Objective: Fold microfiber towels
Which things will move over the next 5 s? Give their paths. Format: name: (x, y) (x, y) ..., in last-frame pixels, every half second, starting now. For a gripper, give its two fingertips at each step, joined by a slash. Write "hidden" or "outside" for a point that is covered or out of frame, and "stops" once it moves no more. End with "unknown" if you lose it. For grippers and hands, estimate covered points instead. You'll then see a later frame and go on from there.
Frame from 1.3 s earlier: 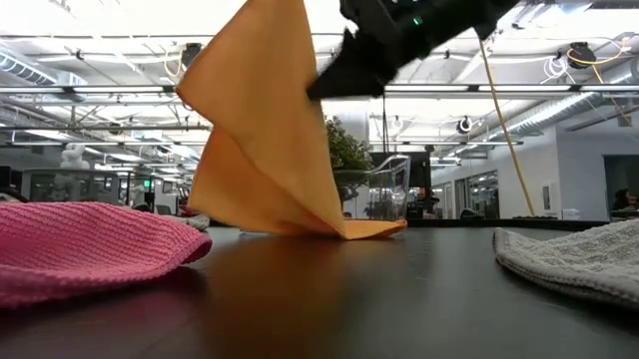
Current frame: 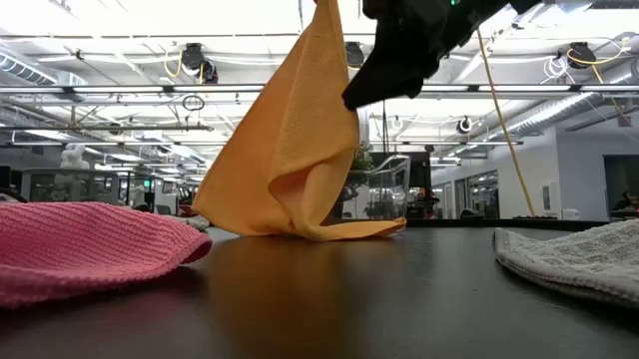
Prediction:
orange microfiber towel: (295, 148) (295, 148) (295, 148) (295, 148) (321, 124) (342, 118) (371, 108) (365, 110) (356, 101) (399, 100) (392, 87)
robot's right gripper: (345, 101)/(348, 107) (358, 102)/(361, 108) (344, 102)/(348, 109) (333, 107)/(335, 111) outside outside outside outside outside outside outside

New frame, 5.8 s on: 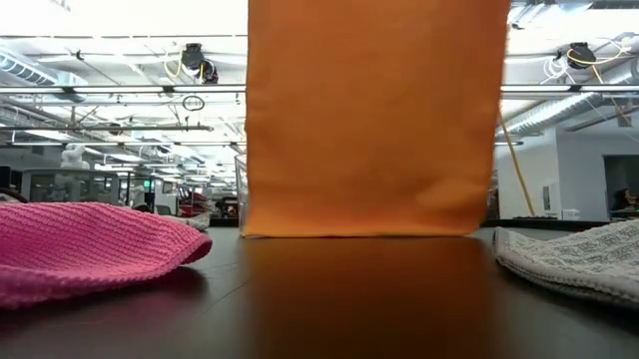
orange microfiber towel: (371, 100) (459, 100) (381, 100) (343, 101) (365, 103) (387, 105) (371, 132) (355, 160) (339, 187) (348, 204) (364, 223)
robot's left gripper: outside outside outside outside outside outside (196, 109)/(197, 109) (173, 117)/(173, 116) (156, 60)/(156, 60) (175, 141)/(175, 140) (173, 159)/(177, 157)
robot's right gripper: outside outside outside outside outside outside (489, 70)/(489, 70) (486, 155)/(486, 155) (484, 164)/(484, 164) (435, 174)/(435, 174) (446, 193)/(445, 195)

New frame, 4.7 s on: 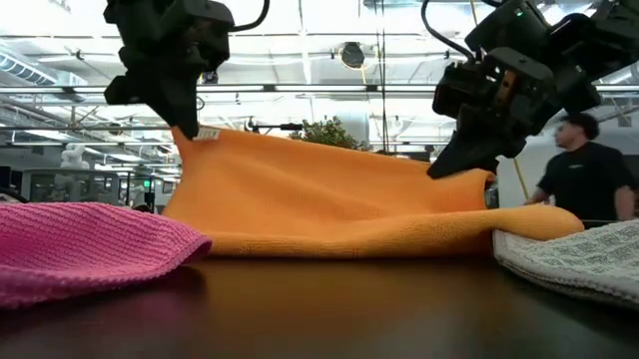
orange microfiber towel: (349, 208) (374, 232) stops
robot's left gripper: (188, 141)/(189, 140) (173, 164)/(181, 160) (223, 134)/(229, 124) (213, 205)/(216, 196) (209, 228)/(212, 220) (210, 230)/(214, 223) (215, 231)/(219, 224) (223, 229)/(228, 223) (217, 231)/(222, 224) (190, 240)/(194, 234) (202, 238)/(207, 234)
robot's right gripper: (433, 177)/(433, 177) (450, 197)/(448, 202) (430, 179)/(429, 184) (456, 168)/(456, 168) (440, 193)/(440, 193) (431, 205)/(431, 205) (424, 188)/(424, 188) (434, 235)/(434, 235) (429, 236)/(429, 236) (428, 199)/(428, 199) (425, 198)/(425, 198)

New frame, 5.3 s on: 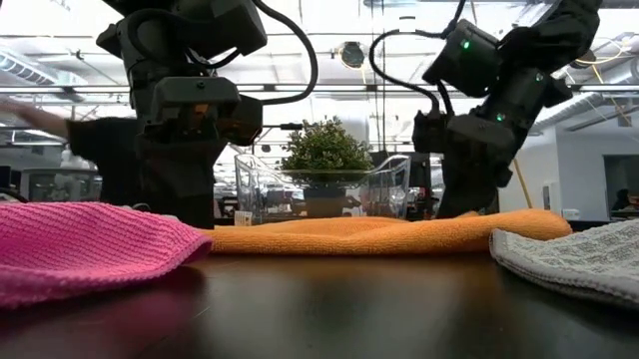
robot's left gripper: (202, 238)/(206, 234) (194, 240)/(198, 236) (196, 240)/(199, 236) (196, 240)/(200, 236) (196, 240)/(199, 236) (196, 240)/(198, 236) (193, 241)/(195, 237) (209, 225)/(211, 220) (240, 210)/(244, 207) (239, 214)/(243, 213) (238, 215)/(242, 213)
robot's right gripper: (437, 232)/(437, 232) (429, 208)/(429, 208) (451, 181)/(451, 181) (515, 238)/(515, 238) (551, 118)/(551, 118) outside outside outside (462, 188)/(462, 188) (449, 228)/(449, 228) (476, 227)/(476, 227)

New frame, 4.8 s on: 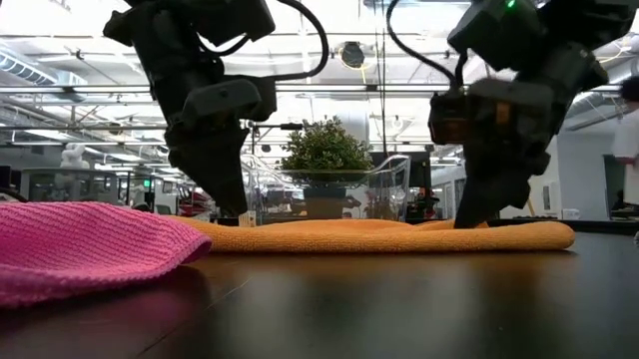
orange microfiber towel: (365, 235) (366, 235) (367, 235) (374, 236) (384, 237) stops
robot's left gripper: (238, 214)/(243, 213) (238, 215)/(242, 213) (238, 215)/(242, 213) (238, 215)/(242, 213) (239, 214)/(242, 212) (234, 247)/(236, 249) (203, 246)/(203, 244) (226, 235)/(229, 234) stops
robot's right gripper: (460, 228)/(460, 228) (452, 226)/(452, 226) (473, 237)/(473, 237) (495, 243)/(495, 243) (460, 195)/(460, 195) (444, 182)/(444, 182) (443, 185)/(443, 185) (453, 175)/(453, 178) (477, 203)/(476, 208) (480, 240)/(478, 242) (483, 243)/(483, 244)

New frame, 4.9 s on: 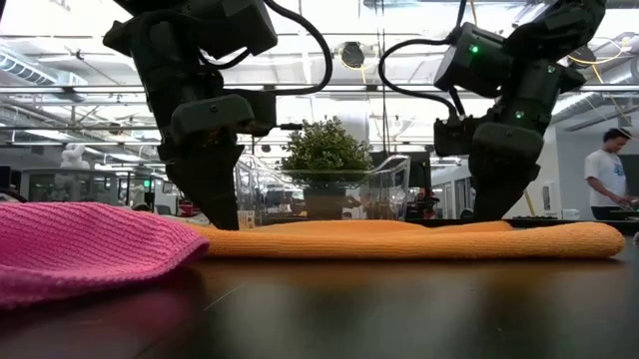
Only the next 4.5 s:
orange microfiber towel: (381, 239) (381, 238) (391, 233) (391, 233) (391, 232) (419, 228) (424, 227) (422, 224) (414, 213) (405, 200)
robot's left gripper: (230, 233)/(233, 232) (219, 237)/(221, 234) (232, 232)/(233, 229) (225, 243)/(224, 243) (228, 242)/(226, 242) (294, 210)/(297, 207) (238, 230)/(234, 225) (250, 227)/(247, 222) (262, 224)/(260, 223) (290, 248)/(289, 248)
robot's right gripper: (482, 242)/(483, 244) (483, 241)/(483, 241) (488, 207)/(488, 207) (482, 201)/(482, 201) (496, 207)/(496, 207) (480, 193)/(480, 193) (480, 193)/(480, 193) (468, 183)/(468, 183) (426, 130)/(426, 130) (377, 99)/(377, 99)

